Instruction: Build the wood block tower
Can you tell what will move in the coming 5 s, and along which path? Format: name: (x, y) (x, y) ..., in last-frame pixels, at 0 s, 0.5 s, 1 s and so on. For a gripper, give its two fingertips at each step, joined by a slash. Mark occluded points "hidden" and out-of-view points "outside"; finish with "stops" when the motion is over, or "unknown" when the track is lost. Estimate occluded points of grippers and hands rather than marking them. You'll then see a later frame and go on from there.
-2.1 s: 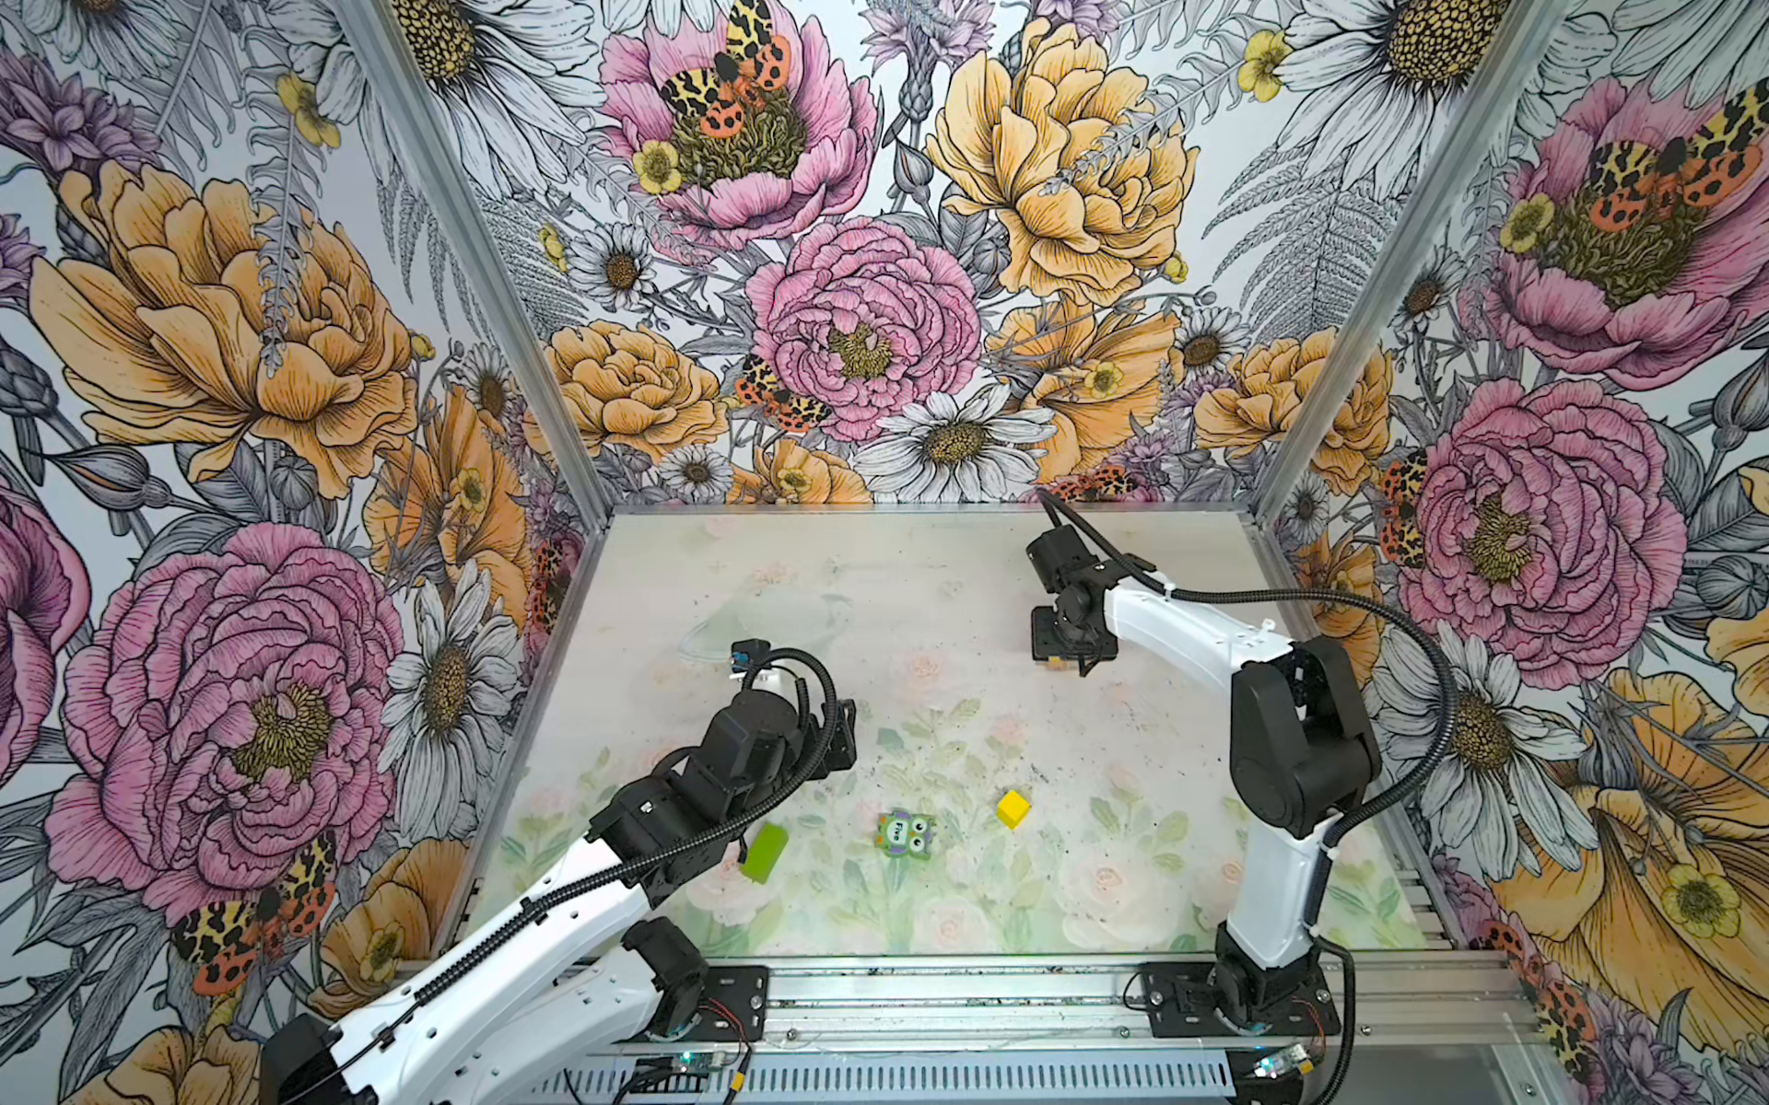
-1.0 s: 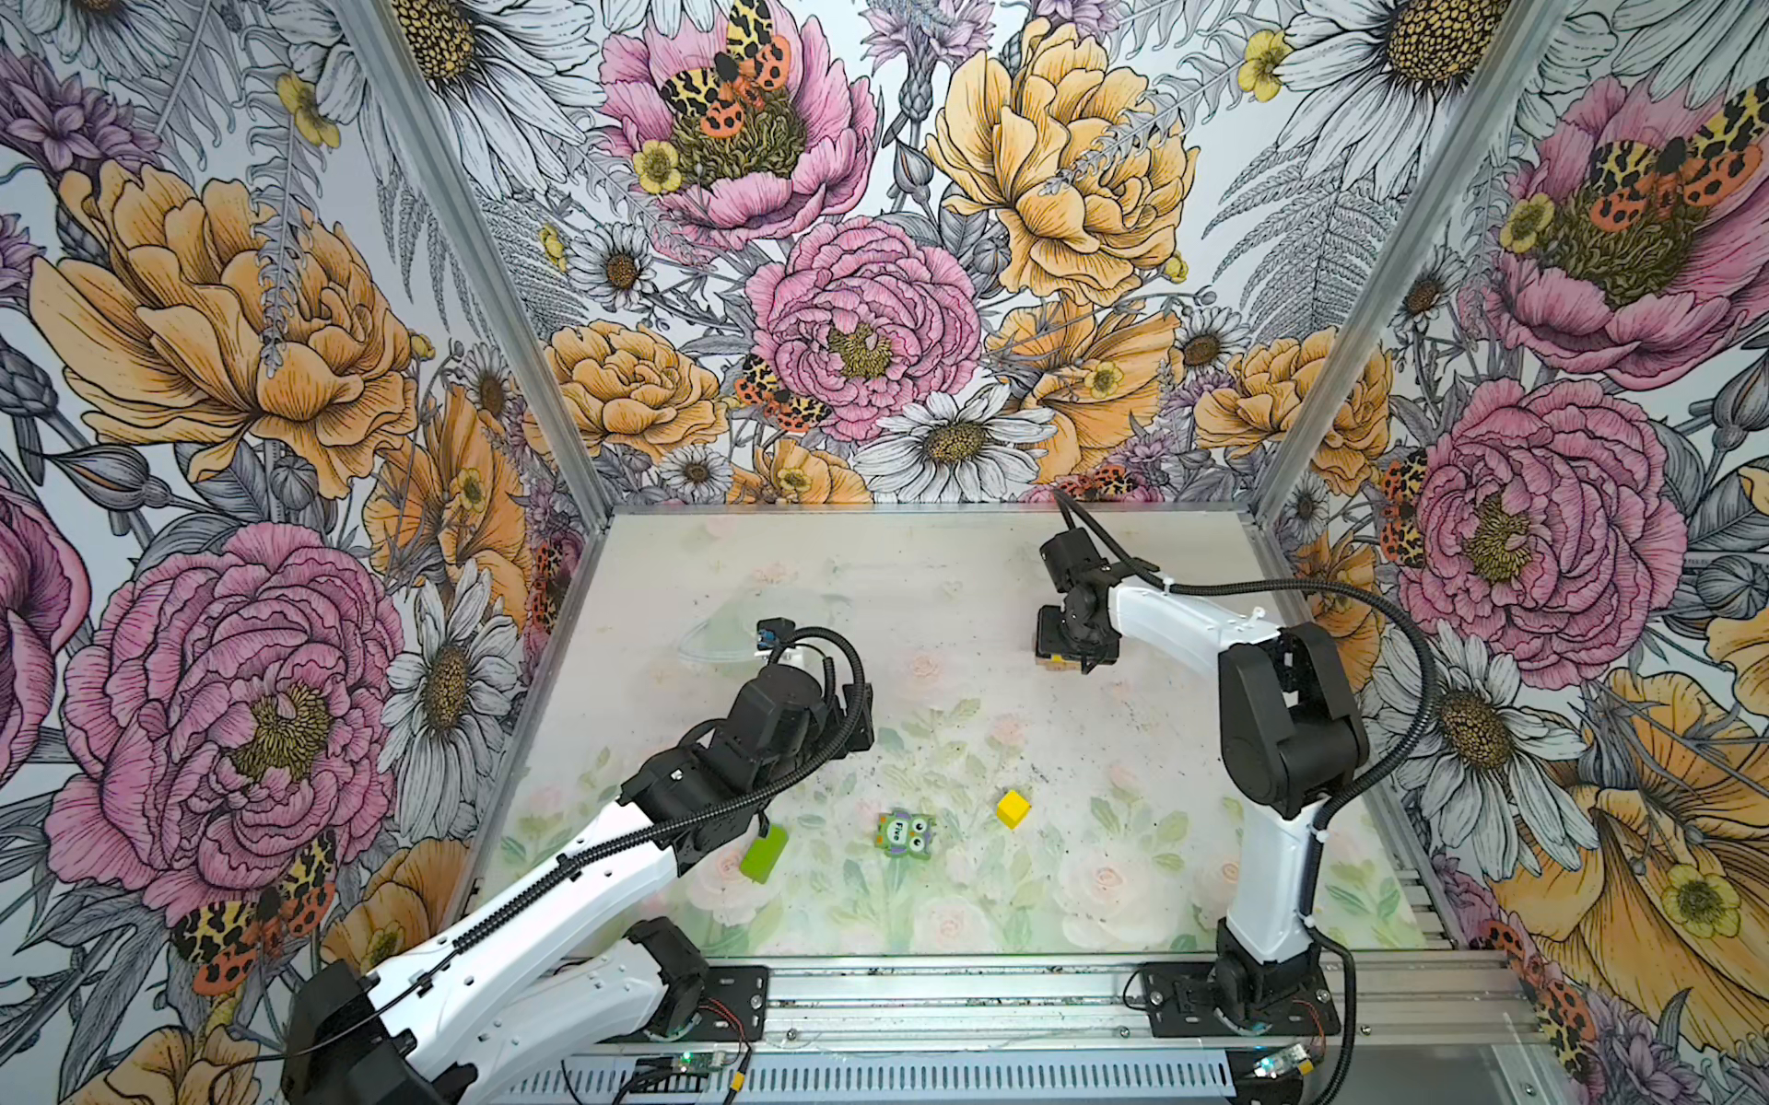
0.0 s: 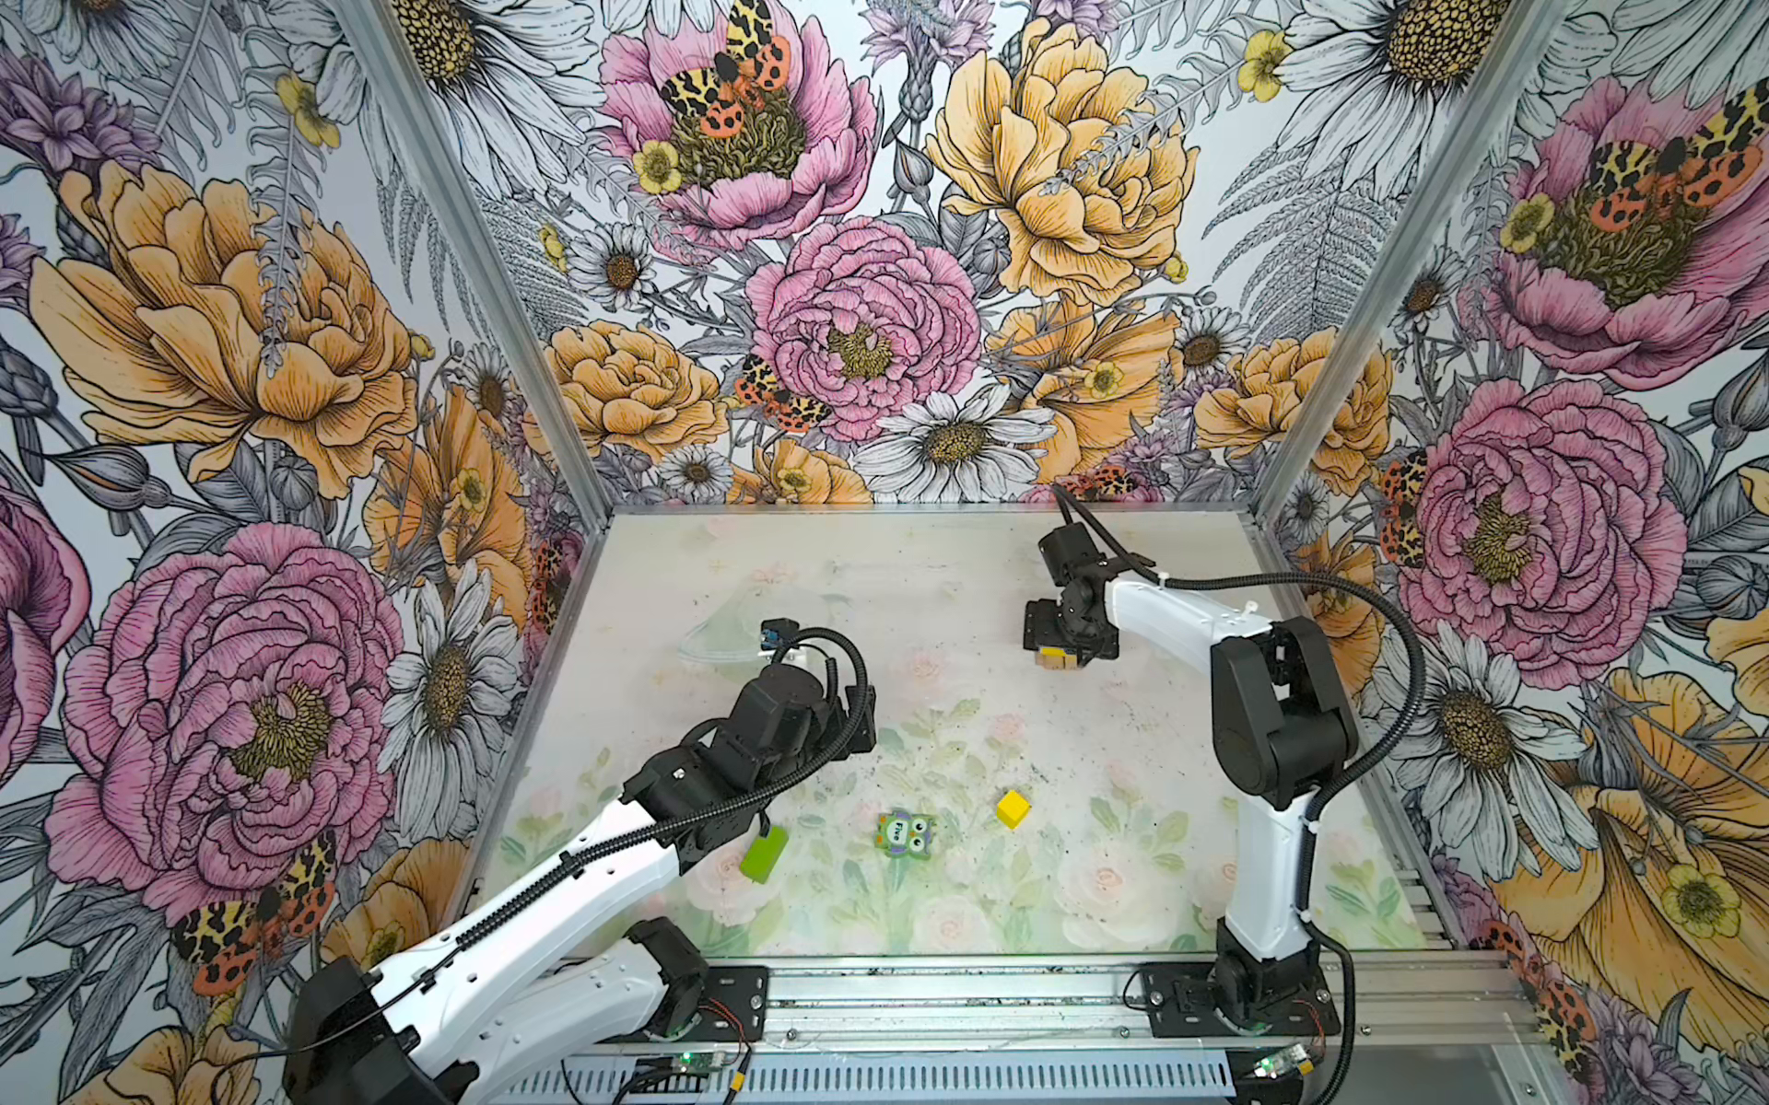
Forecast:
left gripper: (874, 691)/(874, 749) (876, 693)/(874, 751) (898, 749)/(887, 815) (904, 786)/(894, 853) (912, 805)/(905, 867) (911, 808)/(907, 864) (913, 805)/(910, 849) (932, 768)/(928, 813) (951, 732)/(945, 776) (962, 691)/(958, 733) (972, 657)/(969, 699)
right gripper: (1028, 646)/(1095, 652) (1042, 627)/(1108, 633) (1050, 713)/(1117, 718) (1045, 748)/(1111, 751) (1058, 748)/(1121, 753) (1084, 745)/(1141, 753) (1095, 747)/(1150, 756) (1099, 740)/(1153, 749) (1103, 732)/(1155, 743) (1109, 714)/(1162, 726) (1114, 698)/(1166, 711)

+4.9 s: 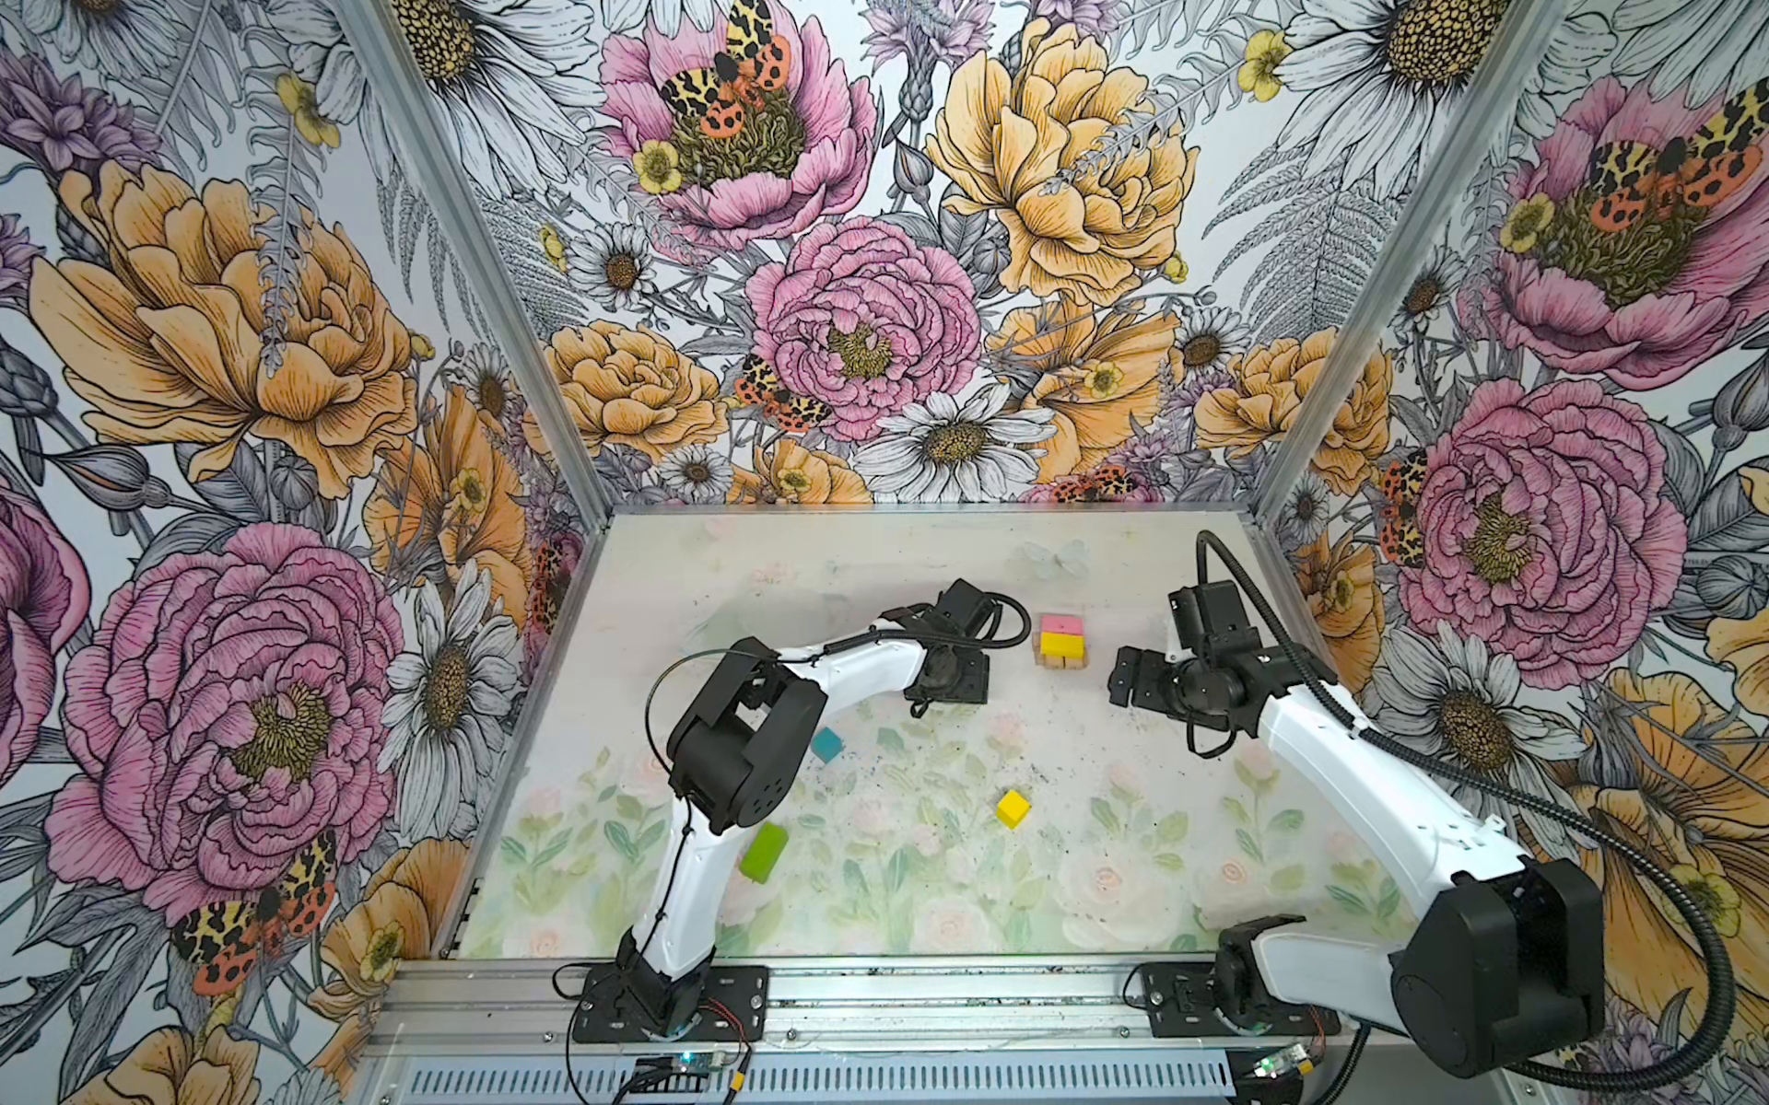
left gripper: (970, 657)/(967, 699) (984, 646)/(981, 687) (1028, 603)/(1024, 641) (1072, 615)/(1064, 651) (1072, 611)/(1064, 646) (1072, 615)/(1064, 651) (1072, 616)/(1064, 652) (1076, 609)/(1068, 650) (1037, 578)/(1032, 624) (956, 608)/(954, 659) (877, 672)/(877, 727)
right gripper: (1114, 699)/(1166, 713) (1117, 693)/(1169, 707) (1137, 687)/(1189, 703) (1173, 675)/(1223, 701) (1180, 682)/(1230, 710) (1189, 692)/(1239, 719) (1193, 692)/(1243, 721) (1194, 691)/(1244, 721) (1174, 684)/(1224, 711) (1116, 656)/(1168, 682) (1052, 621)/(1111, 651)

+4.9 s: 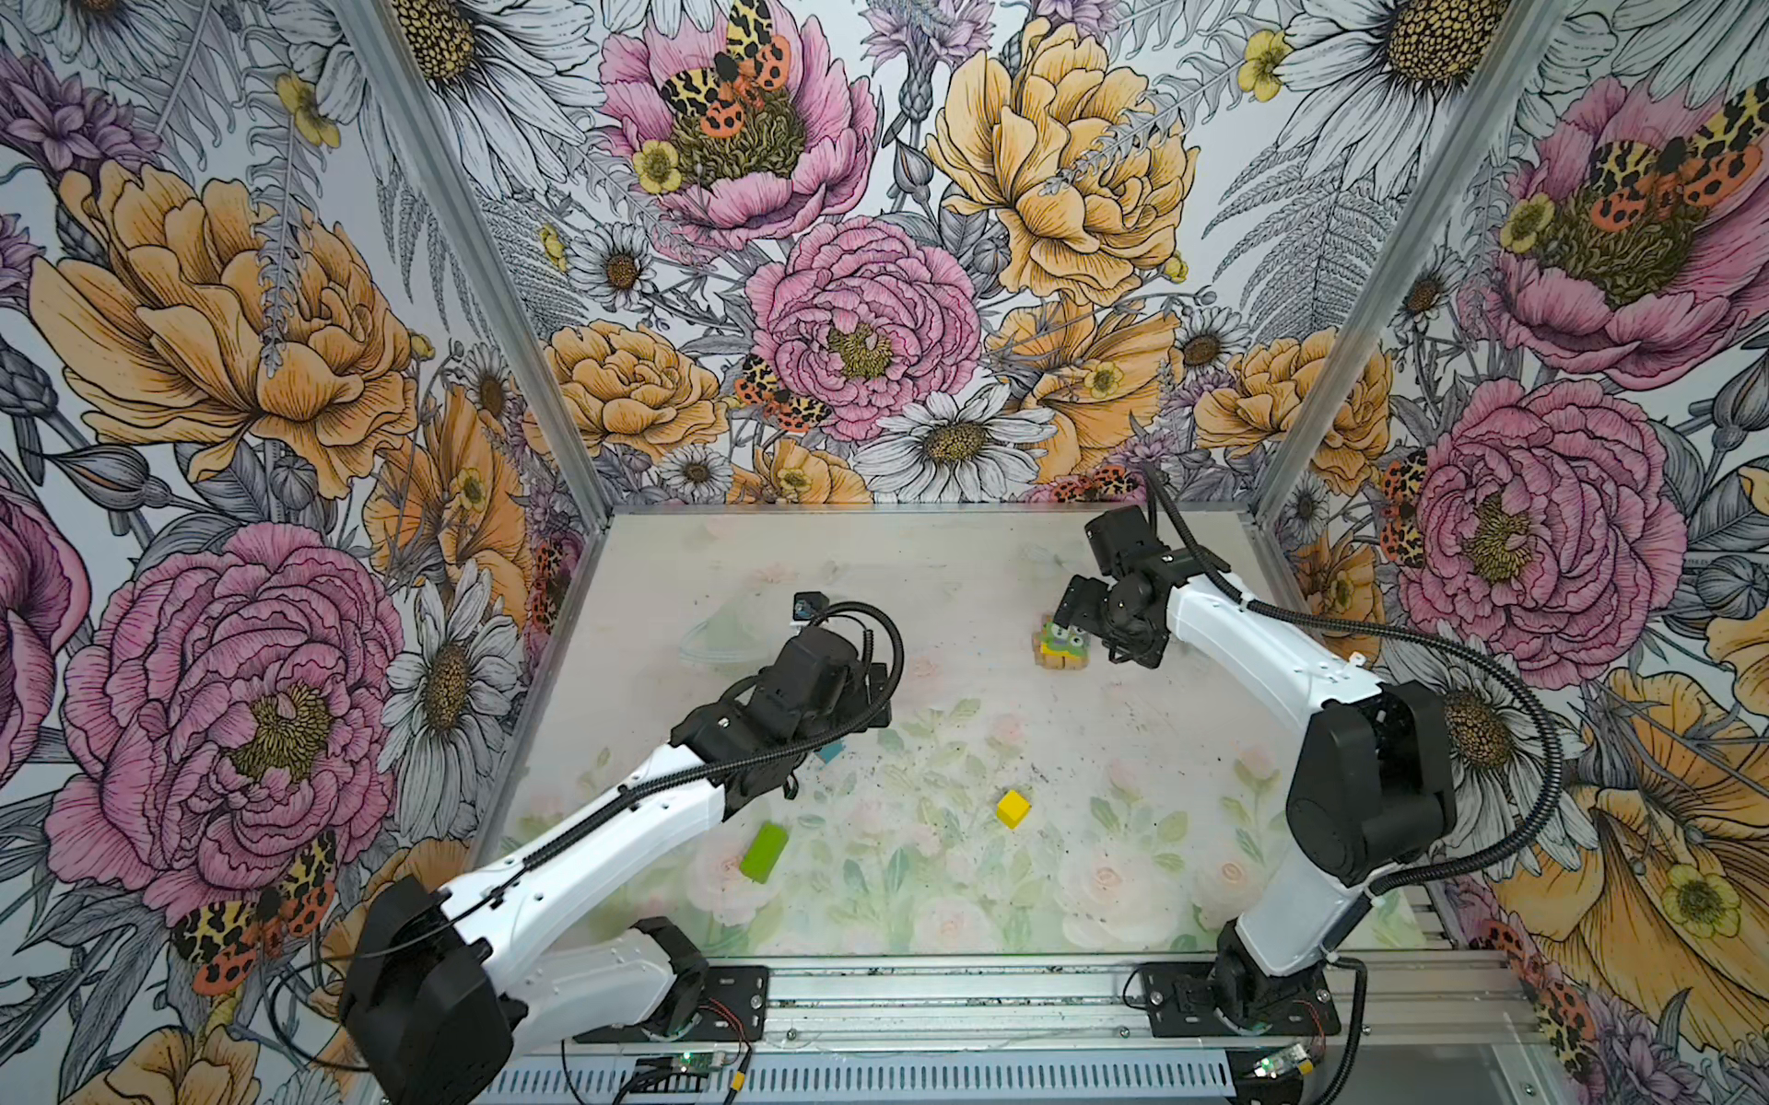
left gripper: (884, 671)/(884, 727) (858, 671)/(858, 726) (850, 665)/(850, 720) (848, 663)/(848, 718) (845, 663)/(845, 718) (843, 663)/(843, 718) (843, 663)/(843, 718) (843, 663)/(843, 719) (845, 663)/(845, 720) (848, 669)/(848, 725) (848, 704)/(845, 767)
right gripper: (1056, 624)/(1111, 652) (1041, 615)/(1110, 650) (1035, 619)/(1107, 651) (1035, 620)/(1103, 648) (1037, 624)/(1097, 646) (1039, 627)/(1092, 644) (1039, 621)/(1092, 634) (1035, 619)/(1093, 628) (1030, 623)/(1098, 631) (1031, 623)/(1105, 634) (1049, 667)/(1118, 674)

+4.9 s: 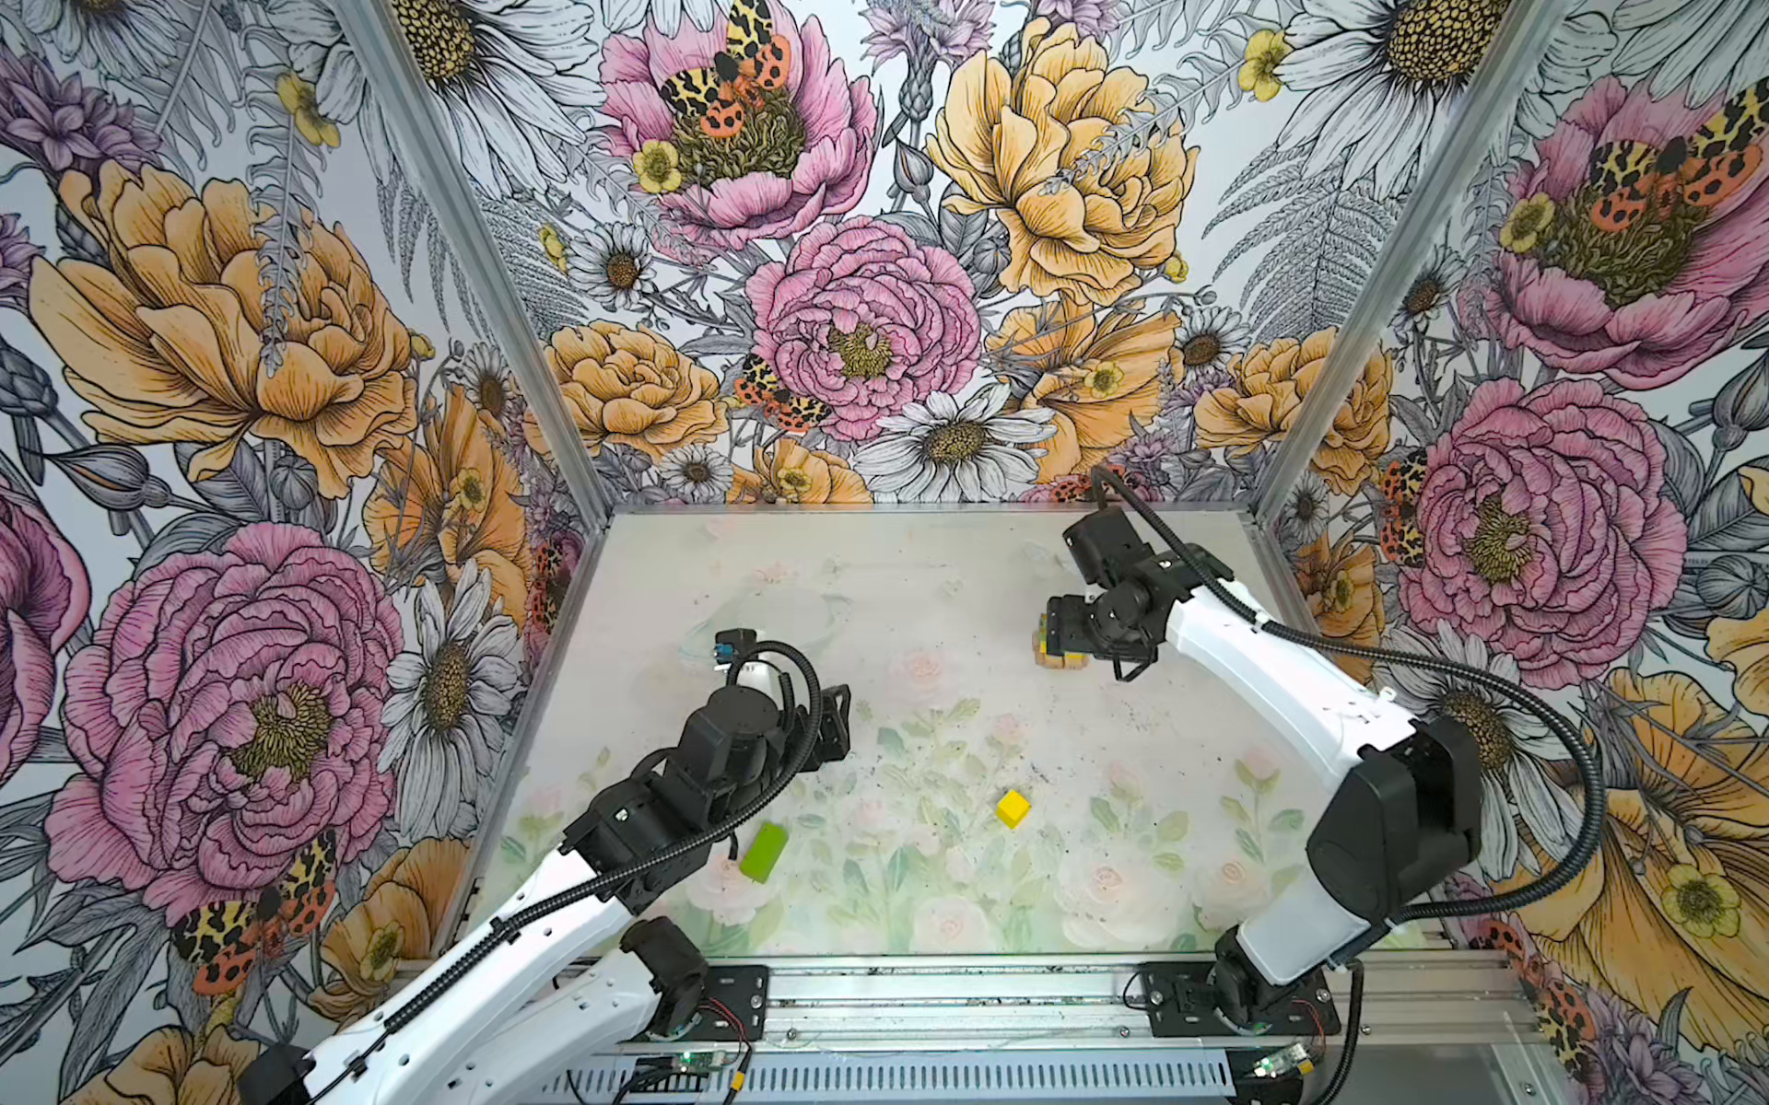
left gripper: (846, 691)/(843, 754) (865, 790)/(860, 854) (890, 819)/(882, 888) (895, 828)/(890, 897) (895, 825)/(889, 894) (893, 823)/(887, 892) (893, 821)/(887, 890) (891, 820)/(886, 890) (889, 817)/(883, 886) (883, 808)/(879, 877) (876, 798)/(874, 867)
right gripper: (1050, 649)/(1119, 657) (1039, 785)/(1108, 779) (1012, 816)/(1077, 803) (1003, 830)/(1064, 814) (1001, 834)/(1054, 811) (1001, 831)/(1049, 809) (1003, 828)/(1043, 807) (1003, 826)/(1039, 807) (1003, 826)/(1039, 807) (1002, 818)/(1043, 799) (1001, 809)/(1050, 790)

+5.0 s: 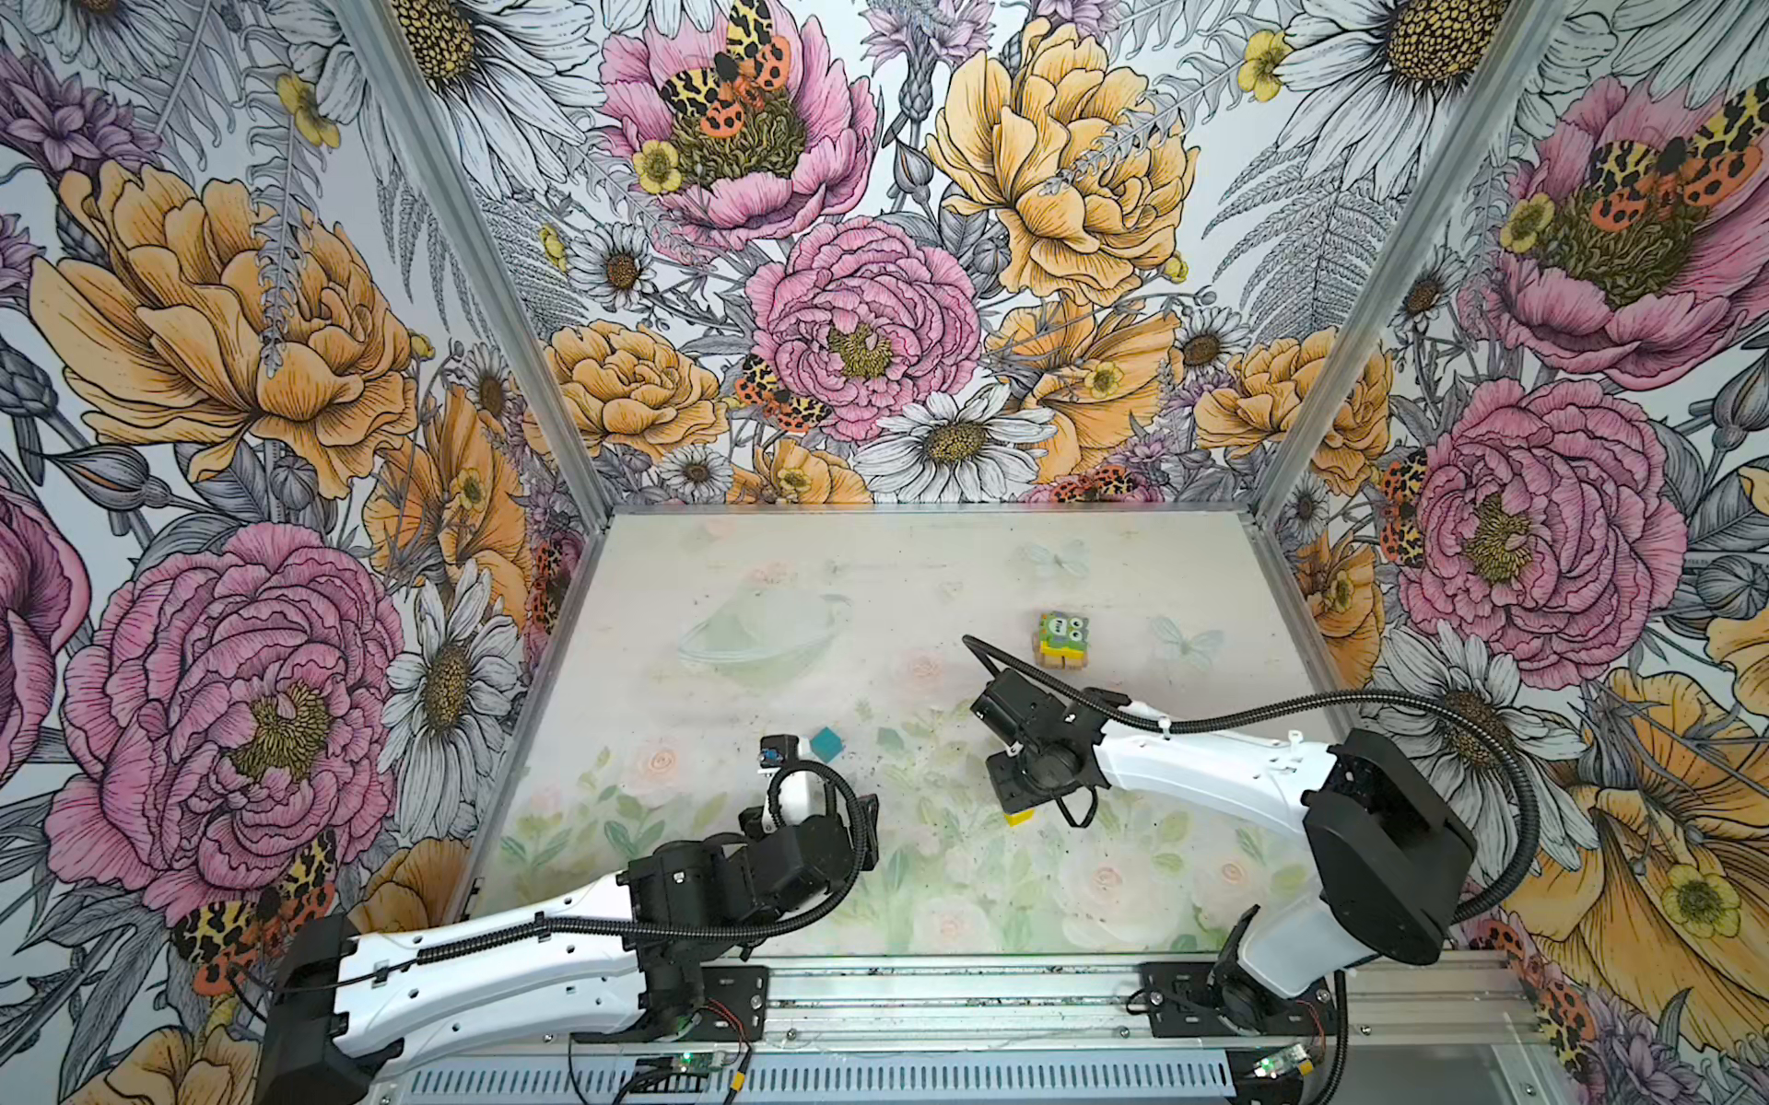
small yellow cube: (1017, 809) (1017, 809) hidden hidden hidden hidden hidden hidden (1059, 616) stops
left gripper: (876, 798)/(874, 867) (876, 798)/(874, 867) (876, 798)/(874, 867) (874, 798)/(871, 867) (868, 786)/(866, 854) (862, 764)/(862, 830) (891, 703)/(891, 764) (901, 685)/(901, 743) stops
right gripper: (1001, 809)/(1050, 790) (1003, 815)/(1050, 796) (1006, 823)/(1048, 804) (1006, 823)/(1041, 806) (1008, 800)/(1042, 786) (1013, 760)/(1046, 750) (1034, 652)/(1067, 650) (1042, 616)/(1075, 616) stops

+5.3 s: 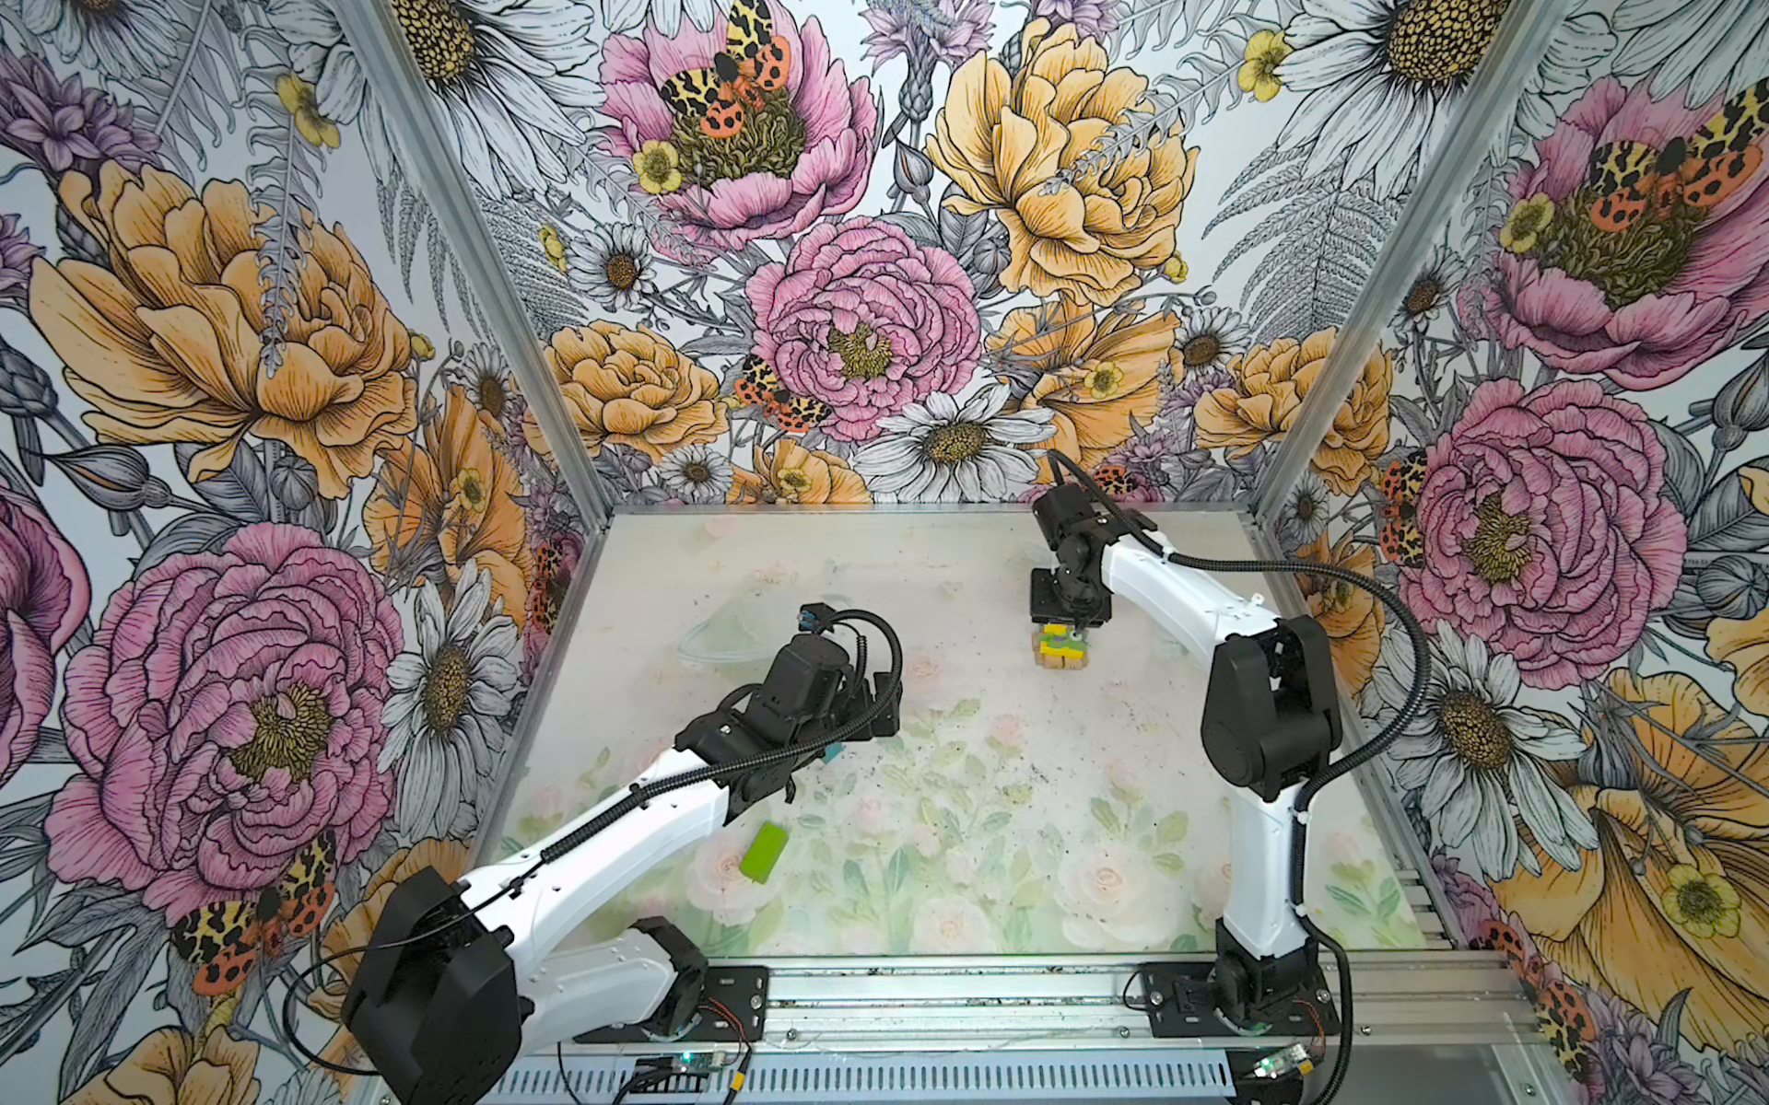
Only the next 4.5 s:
left gripper: (898, 677)/(898, 735) (872, 693)/(870, 753) (845, 709)/(841, 772) (822, 732)/(818, 797) (808, 745)/(806, 811) (800, 748)/(799, 814) (792, 751)/(792, 817) stops
right gripper: (1039, 619)/(1078, 619) (1029, 625)/(1072, 623) (1019, 630)/(1067, 628) (986, 659)/(1036, 653) (937, 691)/(983, 683) (885, 715)/(927, 708) (834, 738)/(871, 733) (813, 749)/(849, 743) stops

